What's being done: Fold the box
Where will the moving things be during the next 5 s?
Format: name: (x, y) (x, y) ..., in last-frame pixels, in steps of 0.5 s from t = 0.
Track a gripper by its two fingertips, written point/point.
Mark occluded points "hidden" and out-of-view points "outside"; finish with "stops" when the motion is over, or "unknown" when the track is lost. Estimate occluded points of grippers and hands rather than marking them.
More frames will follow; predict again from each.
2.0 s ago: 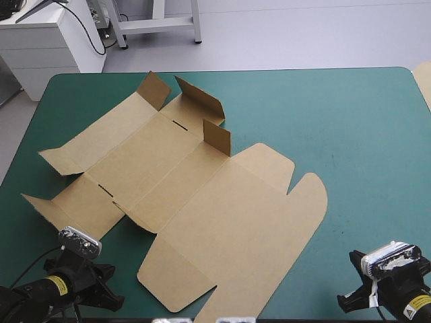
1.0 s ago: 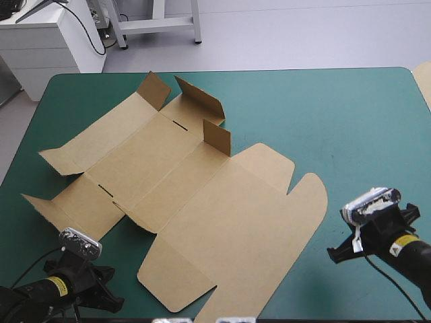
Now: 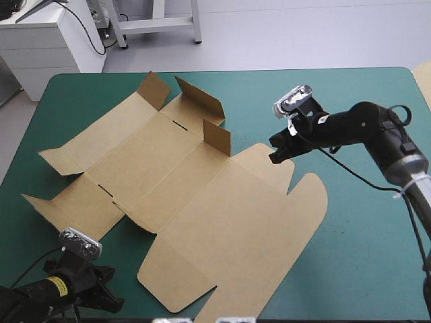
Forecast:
brown cardboard box: (192, 195) (192, 195) (192, 195) (192, 195) (193, 195) (193, 195) (198, 198) (201, 198) (206, 197) (209, 195) (213, 202)
left gripper: (112, 269)/(114, 273) (112, 269)/(114, 273) (112, 269)/(114, 273) (112, 269)/(114, 273) (112, 269)/(114, 273) (112, 269)/(114, 273) (112, 269)/(114, 273) (113, 269)/(114, 273) (115, 268)/(117, 271) (117, 265)/(118, 268) (106, 251)/(107, 255)
right gripper: (270, 142)/(272, 138) (230, 143)/(235, 136) (214, 140)/(221, 133) (212, 139)/(218, 134) (212, 139)/(216, 135) (212, 139)/(215, 136) (213, 141)/(215, 139) (211, 139)/(212, 136) (217, 136)/(218, 134) (221, 135)/(222, 132) (217, 137)/(218, 135)

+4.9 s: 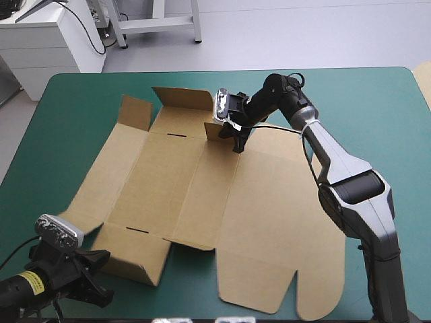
brown cardboard box: (212, 201) (217, 206) stops
left gripper: (108, 252)/(109, 256) (97, 247)/(99, 251) (96, 249)/(98, 253) (96, 250)/(98, 254) (92, 231)/(94, 235) (87, 226)/(90, 230) (91, 217)/(94, 220) (109, 200)/(111, 203) (122, 181)/(124, 185) (97, 176)/(98, 181) (72, 173)/(72, 178)
right gripper: (219, 137)/(220, 134) (209, 140)/(210, 137) (207, 141)/(209, 135) (217, 110)/(218, 104) (276, 81)/(283, 65) (325, 120)/(330, 104) (354, 172)/(361, 155) (362, 215)/(369, 197) (364, 239)/(368, 220) stops

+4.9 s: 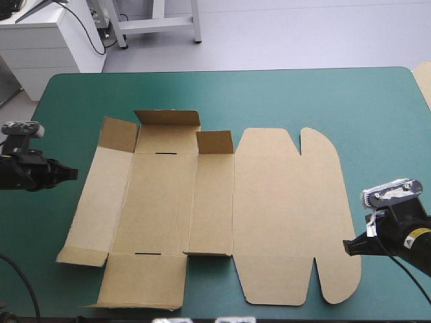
brown cardboard box: (218, 209) (218, 209) (218, 209) (218, 209) (218, 209) (218, 209) (218, 209) (219, 209) (220, 208) (226, 200) (247, 192)
left gripper: (77, 172)/(77, 177) (53, 176)/(53, 181) (48, 176)/(41, 183) (72, 179)/(53, 189) (88, 197)/(69, 208) (97, 204)/(80, 217) (106, 208)/(91, 219) (110, 212)/(102, 217) (112, 215)/(109, 218) (119, 206)/(117, 209) (143, 169)/(141, 170)
right gripper: (362, 236)/(367, 217) (362, 236)/(367, 217) (362, 236)/(366, 217) (359, 235)/(362, 215) (356, 235)/(359, 213) stops

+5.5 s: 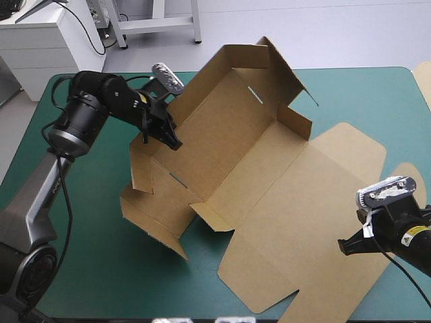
brown cardboard box: (275, 185) (267, 200) (259, 215) (248, 221) (238, 225) (238, 225) (237, 225) (237, 226) stops
left gripper: (173, 124)/(171, 121) (195, 124)/(194, 121) (217, 125)/(217, 121) (210, 138)/(210, 133) (204, 148)/(204, 143) stops
right gripper: (356, 233)/(359, 213) (355, 226)/(359, 205) (354, 219)/(360, 197) (357, 200)/(362, 177) (355, 181)/(361, 159) (341, 163)/(345, 148) (326, 146)/(329, 136) (313, 135)/(316, 130) (311, 150)/(314, 146) (308, 166)/(311, 161) (305, 175)/(307, 172)

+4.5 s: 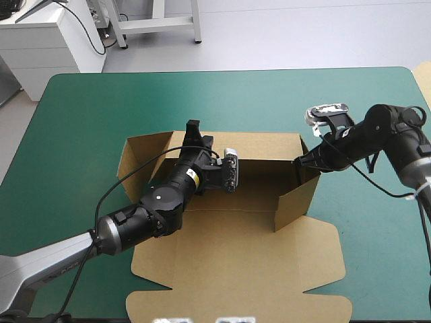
brown cardboard box: (234, 227) (234, 227) (234, 227) (234, 227) (234, 226) (233, 226) (235, 226) (239, 226) (246, 224) (256, 221) (261, 218)
left gripper: (203, 149)/(203, 143) (203, 149)/(203, 143) (204, 149)/(204, 143) (205, 149)/(205, 143) (206, 149)/(206, 143) (207, 149)/(207, 144) (208, 160)/(209, 144) (210, 173)/(211, 145) (224, 185)/(226, 151) (246, 196)/(251, 161) (245, 190)/(246, 153)
right gripper: (308, 166)/(311, 161) (305, 175)/(307, 172) (302, 185)/(303, 182) (298, 195)/(300, 192) (284, 193)/(286, 190) (286, 182)/(295, 175) (289, 176)/(301, 169) (292, 172)/(305, 166) (298, 166)/(309, 162) (304, 160)/(313, 157) (308, 153)/(315, 151)

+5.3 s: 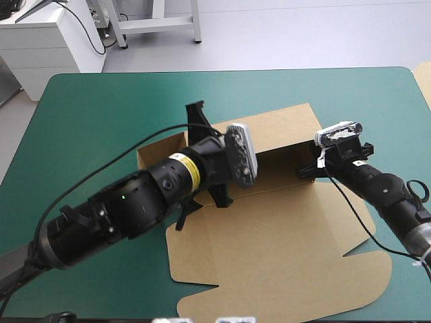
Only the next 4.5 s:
brown cardboard box: (261, 216) (261, 215) (264, 216) (267, 212) (268, 206) (268, 203) (267, 202) (269, 203) (268, 204) (259, 196)
left gripper: (228, 174)/(222, 136) (166, 141)/(147, 110) (116, 138)/(98, 123) (98, 143)/(84, 136) (101, 149)/(90, 143) (101, 151)/(91, 145) (101, 154)/(91, 147) (101, 154)/(91, 147) (101, 156)/(91, 148) (101, 161)/(90, 153)
right gripper: (309, 149)/(315, 147) (309, 148)/(315, 146) (309, 149)/(315, 147) (306, 138)/(312, 136) (300, 127)/(312, 125) (298, 132)/(314, 128) (297, 137)/(313, 132) (297, 137)/(309, 133) (298, 134)/(306, 130) (295, 124)/(303, 121)

